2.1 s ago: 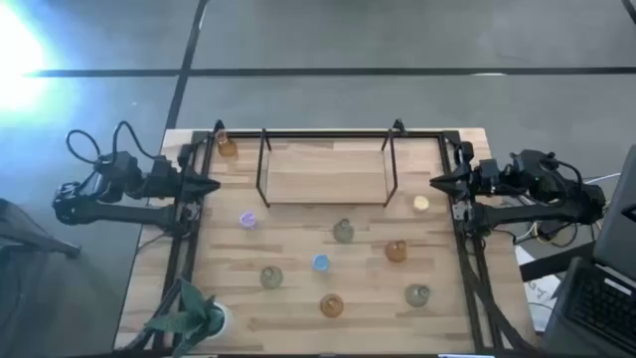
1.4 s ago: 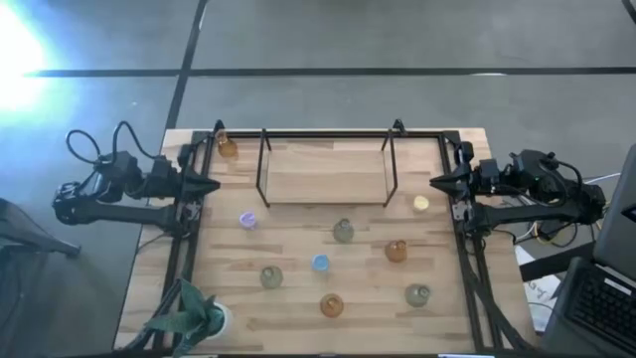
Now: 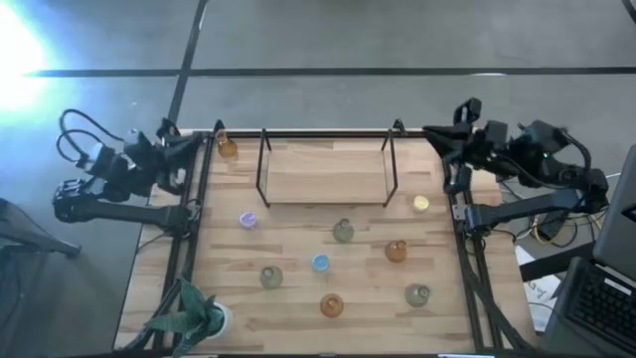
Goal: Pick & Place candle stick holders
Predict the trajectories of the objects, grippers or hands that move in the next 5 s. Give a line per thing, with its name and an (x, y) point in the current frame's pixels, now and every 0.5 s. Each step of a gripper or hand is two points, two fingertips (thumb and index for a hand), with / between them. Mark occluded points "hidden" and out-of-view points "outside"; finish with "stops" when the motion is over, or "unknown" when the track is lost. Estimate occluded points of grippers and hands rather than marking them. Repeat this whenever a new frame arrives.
robot's left gripper: (221, 137)/(221, 139) (196, 107)/(198, 109) (200, 110)/(206, 114) (199, 120)/(211, 124) (206, 124)/(216, 126) (227, 125)/(237, 127) (228, 116)/(235, 118) (215, 121)/(222, 124) (213, 127)/(221, 131) (212, 127)/(223, 132) (217, 126)/(229, 129)
robot's right gripper: (416, 131)/(416, 129) (409, 130)/(410, 129) (402, 120)/(403, 119) (403, 118)/(405, 117) (403, 117)/(404, 116) (398, 118)/(399, 116) stops

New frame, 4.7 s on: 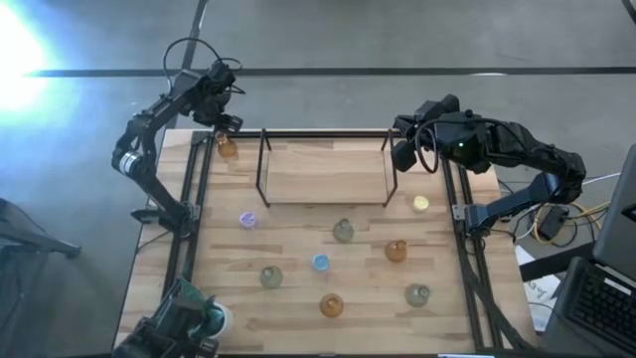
human hand: outside outside outside outside (223, 351)/(236, 344) outside outside outside outside outside (201, 343)/(218, 345)
robot's left gripper: (212, 129)/(223, 133) (227, 128)/(239, 130) (247, 138)/(259, 135) (232, 88)/(244, 82) (253, 68)/(267, 66) (239, 111)/(252, 107) (231, 133)/(243, 128) (221, 126)/(233, 120) (226, 126)/(236, 121) (215, 126)/(226, 120) (219, 125)/(229, 119)
robot's right gripper: (396, 120)/(397, 118) (399, 117)/(400, 116) (409, 111)/(410, 110) (401, 111)/(401, 110) (393, 117)/(394, 115) (394, 116)/(394, 115) (392, 121)/(392, 119) (389, 123)/(390, 122) (387, 130)/(388, 128) (388, 130)/(388, 129) (386, 136)/(386, 134)

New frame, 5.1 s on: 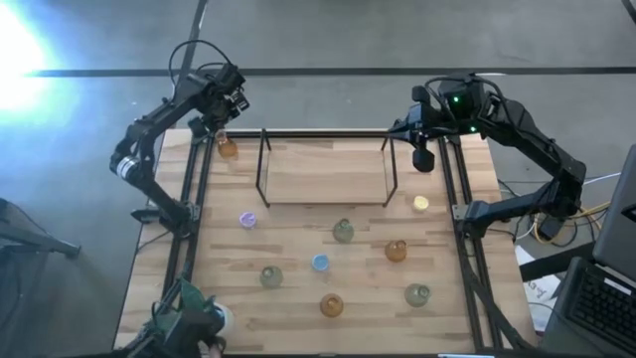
robot's left gripper: (220, 127)/(229, 121) (218, 132)/(228, 128) (219, 133)/(229, 130) (219, 135)/(229, 132) (219, 135)/(229, 133) (217, 116)/(229, 113) (232, 143)/(244, 142) (231, 159)/(241, 153) (237, 143)/(246, 136) (223, 156)/(231, 148) (222, 168)/(230, 160)

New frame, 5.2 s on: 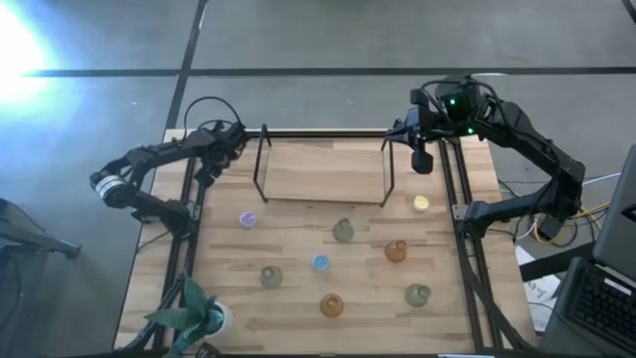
amber glass candlestick holder: hidden hidden (229, 146) (229, 146) (229, 146) (229, 146) (229, 146) (230, 146) (239, 141) (253, 132) (270, 125)
green plant in white pot: (196, 316) (197, 313) (198, 310) (198, 307) stops
robot's left gripper: (219, 168)/(226, 161) (222, 155)/(228, 147) (225, 149)/(233, 142) (222, 143)/(231, 137) (220, 141)/(229, 136) (220, 141)/(229, 135) (221, 139)/(227, 135) (224, 142)/(231, 138) (220, 144)/(228, 140) (222, 118)/(230, 114) (265, 114)/(275, 114)

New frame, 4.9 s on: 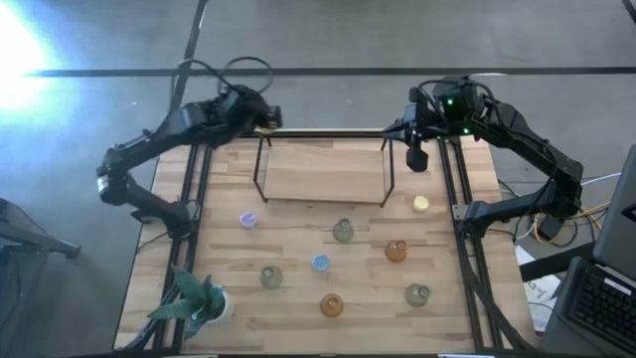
amber glass candlestick holder: (264, 124) (293, 130) hidden hidden (318, 149) (326, 152) (325, 154) (323, 156) (322, 157) (319, 156) (316, 155)
robot's left gripper: (257, 111)/(267, 110) (277, 123)/(286, 126) (289, 135)/(297, 138) (295, 137)/(302, 142) (319, 140)/(322, 147) (325, 142)/(327, 149) (314, 142)/(317, 149) (323, 147)/(325, 153) (321, 149)/(324, 156) (316, 145)/(320, 154) (314, 135)/(319, 147)
robot's right gripper: (383, 133)/(383, 132) (384, 109)/(384, 108) (386, 103)/(387, 102) stops

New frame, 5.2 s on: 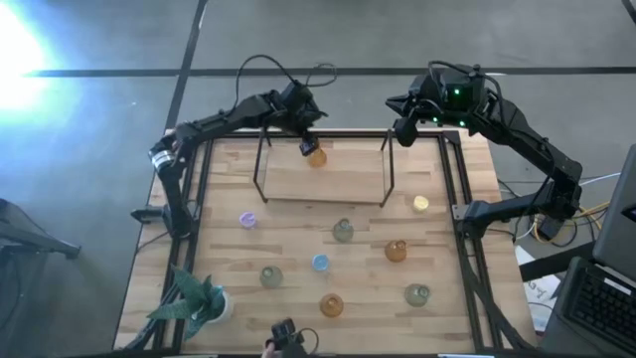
amber glass candlestick holder: (316, 155) (316, 155) (316, 155) (316, 155) (312, 154) (302, 154) (293, 154) (290, 153) stops
robot's left gripper: (313, 125)/(319, 138) (309, 128)/(314, 138) (312, 132)/(317, 142) (313, 136)/(318, 146) (310, 141)/(311, 145) (298, 144)/(299, 145) (291, 145)/(292, 147) (283, 148)/(284, 150) (284, 143)/(285, 144) stops

